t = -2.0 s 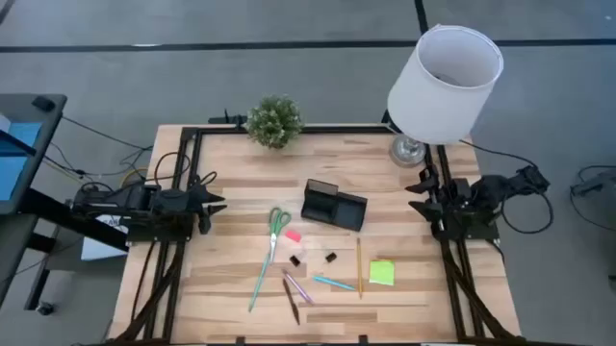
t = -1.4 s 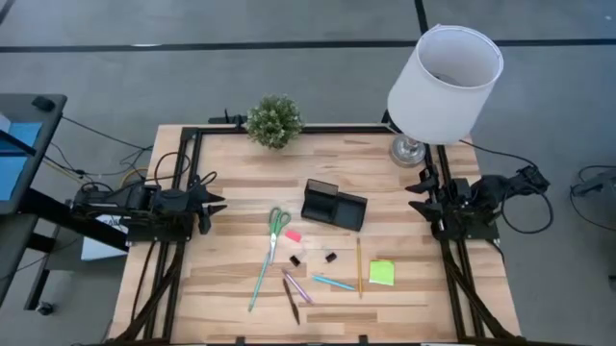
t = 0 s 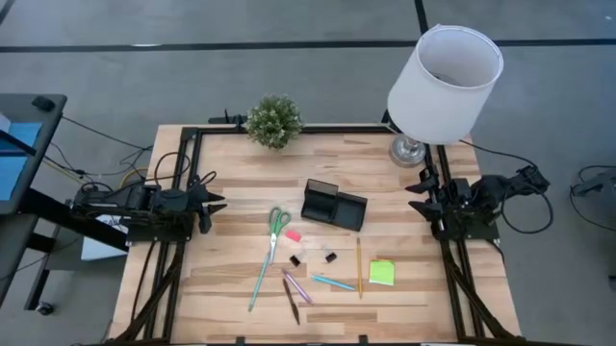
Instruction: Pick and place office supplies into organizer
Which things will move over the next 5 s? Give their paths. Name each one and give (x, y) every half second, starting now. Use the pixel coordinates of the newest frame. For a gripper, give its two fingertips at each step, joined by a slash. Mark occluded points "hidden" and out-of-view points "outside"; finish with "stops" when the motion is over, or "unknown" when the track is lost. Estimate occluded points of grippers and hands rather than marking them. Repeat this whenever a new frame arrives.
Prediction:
robot's left gripper: (225, 197)/(227, 203) (215, 162)/(219, 164) (219, 165)/(222, 166) (218, 164)/(221, 165) (221, 170)/(224, 172) stops
robot's right gripper: (408, 202)/(405, 189) (408, 202)/(405, 189) (412, 191)/(408, 181) (426, 171)/(421, 163) (433, 165)/(426, 157) (432, 164)/(426, 157) (421, 164)/(417, 158) (395, 191)/(392, 184) (366, 251)/(368, 241) (376, 273)/(377, 263) (374, 268)/(376, 257)

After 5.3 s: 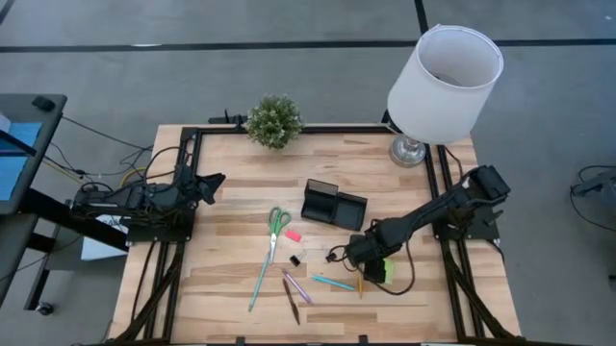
green sticky note pad: (382, 272) (381, 272) (363, 257) (355, 207) (355, 207) (352, 213) stops
yellow pencil: (360, 268) (360, 268) (343, 264) (336, 263) stops
robot's left gripper: (223, 174)/(226, 176) (223, 176)/(226, 177) (224, 176)/(226, 177) (224, 176)/(226, 177) (224, 176)/(226, 177) (224, 177)/(227, 178) (234, 193)/(236, 194) (252, 199)/(255, 202) (268, 210)/(272, 214) stops
robot's right gripper: (373, 262)/(374, 251) (376, 267)/(376, 261) (362, 259)/(362, 259) (351, 187)/(351, 187) (351, 199)/(352, 198) (347, 206)/(348, 198) (329, 204)/(333, 194) (288, 202)/(292, 194) (267, 202)/(271, 194) stops

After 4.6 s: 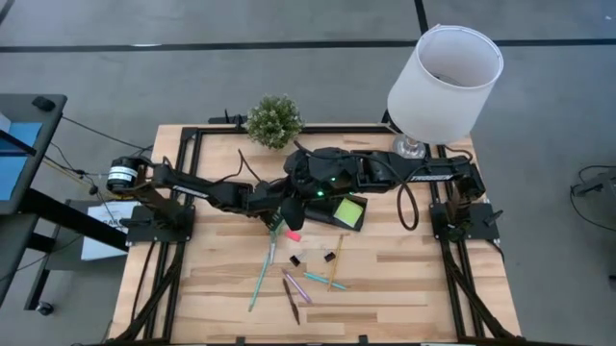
green-handled scissors: (276, 229) (274, 229) (282, 205) (296, 166) (309, 157) (318, 161) (325, 172) (327, 178) (332, 189) (335, 194) (335, 194)
robot's left gripper: (270, 206)/(274, 210) (269, 207)/(272, 210) (283, 192)/(284, 192) (295, 134)/(295, 134) (315, 139)/(315, 139) (319, 144)/(319, 144) (323, 152)/(325, 155) (324, 161)/(326, 166) (323, 178)/(325, 185) (305, 222)/(307, 229) (315, 264)/(316, 270)
robot's right gripper: (264, 200)/(267, 192) (264, 200)/(267, 192) (262, 199)/(265, 190) (255, 214)/(254, 203) (286, 236)/(280, 220) (292, 247)/(286, 231) (291, 249)/(285, 234) (292, 251)/(286, 236) (301, 271)/(295, 255) (335, 222)/(337, 210) (340, 188)/(345, 178)

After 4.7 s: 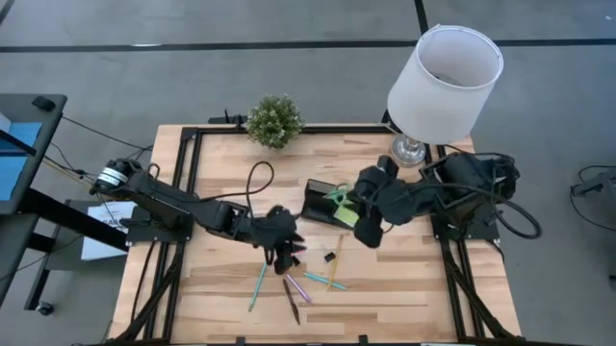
yellow pencil: (335, 262) (335, 262) (335, 262) (335, 262) (335, 262) (335, 262) (337, 263) (336, 253) (324, 225) (313, 199) (310, 183)
robot's left gripper: (305, 244)/(306, 250) (325, 268)/(326, 274) (327, 275)/(330, 280) (335, 268)/(340, 272) (330, 267)/(335, 271) (330, 275)/(335, 278) (329, 275)/(334, 278) (330, 273)/(330, 274) (309, 225)/(309, 225) (306, 178)/(306, 178) (303, 158)/(303, 158)
robot's right gripper: (343, 205)/(347, 195) (340, 171)/(345, 162) (346, 170)/(351, 161) (351, 189)/(354, 179) (365, 235)/(364, 223) (364, 235)/(364, 223) (364, 235)/(364, 223) (364, 236)/(364, 224) (371, 249)/(371, 236) (381, 266)/(380, 253) (377, 259)/(378, 247)

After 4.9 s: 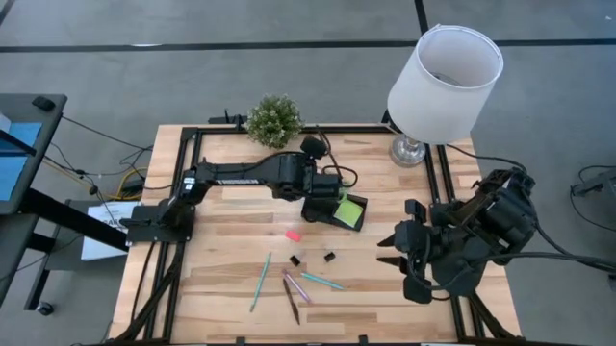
yellow pencil: (311, 185) (306, 179) (302, 173) (302, 172) (307, 176) (310, 182) (314, 187) (316, 193) stops
robot's left gripper: (303, 158)/(303, 159) (294, 137)/(294, 137) (289, 146)/(289, 146) (291, 152)/(290, 152) (298, 165)/(298, 165) (301, 169)/(298, 170) (311, 177)/(309, 178) (314, 187)/(311, 189) (317, 185)/(311, 189) (300, 208)/(303, 217) (251, 287)/(257, 294)
robot's right gripper: (378, 259)/(378, 247) (375, 255)/(377, 243) (369, 247)/(371, 235) (365, 249)/(367, 238) (365, 250)/(367, 238) (365, 250)/(367, 238) (365, 250)/(367, 238) (365, 250)/(367, 238) (363, 252)/(365, 241) (348, 240)/(351, 230) (350, 239)/(352, 228)

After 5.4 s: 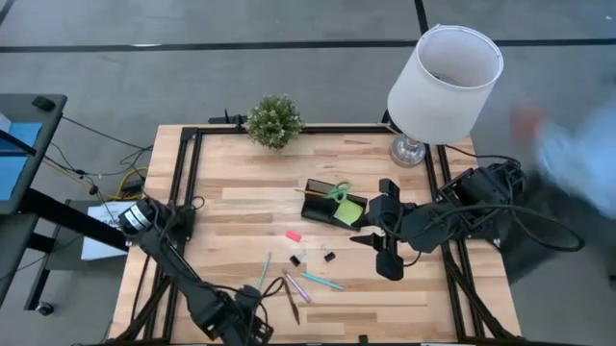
teal pencil: (260, 283) (260, 283) (260, 283) (260, 283) (264, 283) (274, 285) stops
robot's left gripper: (249, 322)/(256, 327) (246, 309)/(253, 314) (246, 311)/(252, 315) (248, 309)/(254, 313) (253, 307)/(254, 308) (260, 307)/(260, 307) (265, 308)/(265, 308) (270, 314)/(276, 318) (269, 313)/(278, 318) (271, 307)/(279, 311) (268, 316)/(276, 320)
robot's right gripper: (351, 239)/(351, 227) (351, 239)/(351, 227) (349, 240)/(350, 228) (347, 235)/(348, 223) (346, 232)/(347, 221) (338, 217)/(341, 207) (338, 220)/(341, 210) stops

